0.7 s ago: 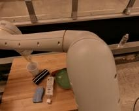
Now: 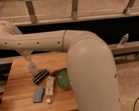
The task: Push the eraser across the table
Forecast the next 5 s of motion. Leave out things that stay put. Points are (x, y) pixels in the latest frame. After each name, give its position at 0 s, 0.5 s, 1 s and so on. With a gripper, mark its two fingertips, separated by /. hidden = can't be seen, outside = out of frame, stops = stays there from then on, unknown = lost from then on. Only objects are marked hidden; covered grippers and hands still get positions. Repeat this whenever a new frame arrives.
robot's right gripper: (33, 63)/(41, 49) (33, 63)/(41, 49) (33, 63)/(41, 49) (35, 60)/(40, 53) (39, 53)/(40, 52) (45, 55)/(45, 55) (44, 58)/(45, 57) (47, 61)/(48, 60) (49, 64)/(49, 63) (49, 64)/(50, 64) (51, 67)/(52, 66)

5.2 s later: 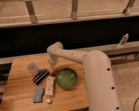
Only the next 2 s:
black eraser with white stripes: (41, 77) (41, 77) (35, 81) (31, 85) (30, 86)
robot's right gripper: (51, 68)/(52, 67) (49, 70)/(50, 69) (43, 73)/(44, 73) (37, 78)/(38, 77) (38, 75)/(38, 74)

